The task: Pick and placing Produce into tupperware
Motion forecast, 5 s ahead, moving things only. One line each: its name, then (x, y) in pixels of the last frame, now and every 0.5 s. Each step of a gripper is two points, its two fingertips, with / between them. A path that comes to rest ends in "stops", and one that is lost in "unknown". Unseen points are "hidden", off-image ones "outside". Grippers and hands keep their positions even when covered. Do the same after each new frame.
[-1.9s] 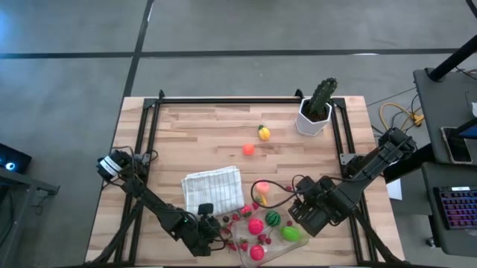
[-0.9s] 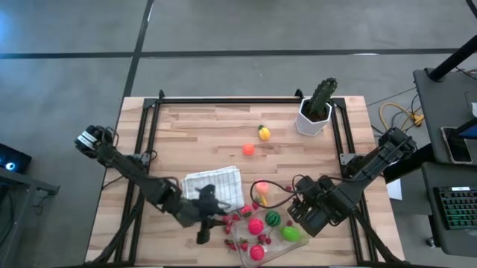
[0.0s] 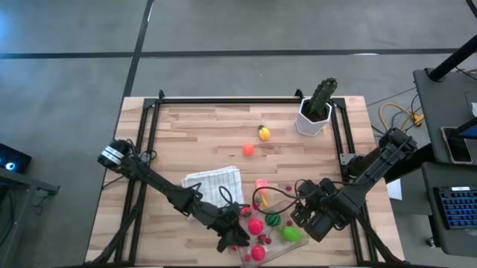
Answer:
robot's left gripper: (249, 240)/(249, 245) (245, 236)/(245, 241) (224, 217)/(224, 220) (212, 211)/(213, 215) (207, 212)/(208, 216) stops
robot's right gripper: (296, 202)/(304, 194) (307, 201)/(316, 194) (312, 204)/(321, 199) (303, 195)/(311, 188) (297, 195)/(304, 190) (289, 191)/(297, 188) (285, 195)/(292, 192) (286, 192)/(293, 189) (285, 188)/(292, 186) (286, 188)/(290, 186) (286, 187)/(288, 186)

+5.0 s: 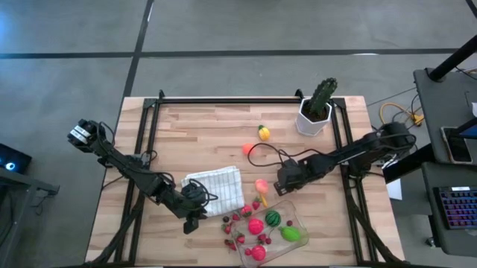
robot's left gripper: (206, 213)/(206, 217) (207, 212)/(208, 216) (208, 211)/(209, 215) (208, 211)/(209, 215) (213, 211)/(212, 215) (222, 225)/(221, 229) (225, 231)/(224, 235) (225, 228)/(224, 237) stops
robot's right gripper: (286, 187)/(288, 186) (271, 185)/(272, 183) (279, 226)/(280, 224) (274, 214)/(280, 206) (278, 204)/(285, 195) (279, 204)/(286, 196) (283, 204)/(290, 195) (283, 201)/(290, 192) stops

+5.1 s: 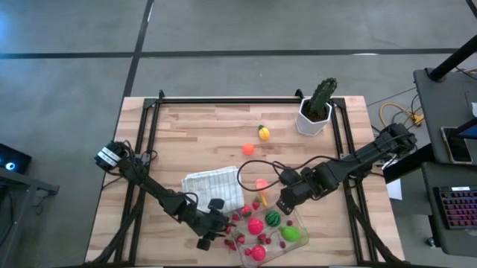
toy strawberry: (227, 229) (227, 229) (227, 229) (227, 229) (227, 229) (227, 229) (227, 229) (229, 225) (230, 220) (233, 217) (240, 225)
robot's left gripper: (228, 226)/(225, 235) (228, 225)/(225, 234) (227, 223)/(224, 234) (230, 225)/(227, 235) (231, 226)/(228, 236) (229, 224)/(226, 234) (228, 225)/(226, 234) (229, 225)/(226, 232) (223, 215)/(221, 223) (239, 213)/(238, 221) (255, 241)/(253, 248)
robot's right gripper: (282, 198)/(290, 189) (283, 198)/(290, 189) (283, 198)/(290, 189) (283, 197)/(291, 189) (284, 197)/(291, 189) (284, 197)/(291, 189) (284, 197)/(292, 189) (284, 197)/(292, 189) (286, 195)/(293, 187) (293, 189)/(301, 181) (300, 193)/(309, 185)

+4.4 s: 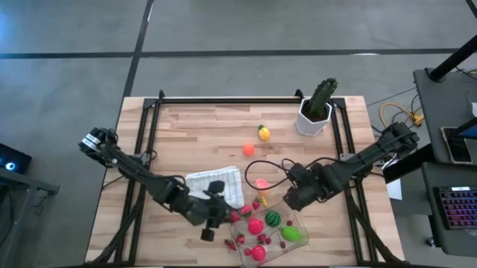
toy strawberry: (232, 215) (238, 223) (245, 232) (251, 240) stops
robot's left gripper: (234, 211)/(232, 219) (251, 237)/(249, 244) (258, 239)/(256, 250) (252, 230)/(251, 243) (221, 215)/(220, 228) (223, 247)/(220, 257) (227, 240)/(225, 254) (228, 237)/(226, 250) (227, 238)/(226, 247) (228, 237)/(228, 244) (227, 235)/(226, 242)
robot's right gripper: (291, 190)/(299, 182) (299, 191)/(308, 183) (303, 199)/(312, 191) (301, 196)/(309, 189) stops

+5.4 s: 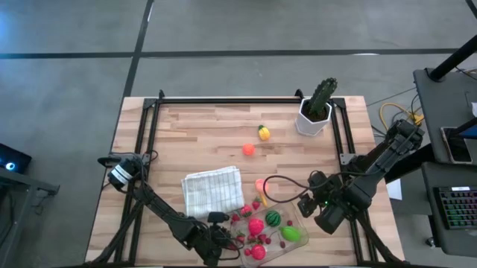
robot's left gripper: (227, 237)/(226, 241) (226, 235)/(226, 238) (241, 234)/(240, 237) (247, 230)/(247, 240) (238, 221)/(236, 234) (223, 190)/(224, 202) (227, 147)/(231, 156) (251, 124)/(255, 130) (250, 127)/(256, 131) (227, 140)/(233, 147) (213, 156)/(216, 163)
robot's right gripper: (300, 195)/(309, 189) (300, 195)/(309, 189) (299, 196)/(308, 190) (299, 196)/(308, 190) (299, 196)/(308, 190) (296, 189)/(306, 185) (291, 179)/(301, 177) (290, 174)/(300, 174) (296, 170)/(307, 169) (297, 162)/(308, 160) (281, 172)/(290, 171)

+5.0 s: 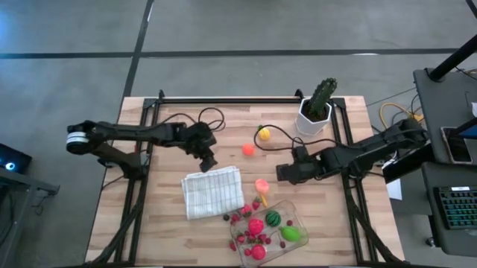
robot's left gripper: (213, 156)/(216, 163) (211, 169)/(213, 178) (208, 176)/(210, 184) (198, 166)/(201, 175) (203, 162)/(206, 171) (204, 180)/(204, 191) (213, 226)/(213, 237) (222, 248)/(223, 259) (229, 242)/(230, 252) (230, 239)/(232, 250) (230, 238)/(233, 253)
robot's right gripper: (281, 172)/(290, 171) (270, 175)/(280, 174) (269, 176)/(279, 174) (274, 175)/(284, 173) (273, 175)/(283, 173) (275, 187)/(284, 182) (283, 203)/(291, 197) (285, 209)/(293, 201) (286, 209)/(294, 202) (290, 207)/(298, 199) (291, 206)/(298, 198)

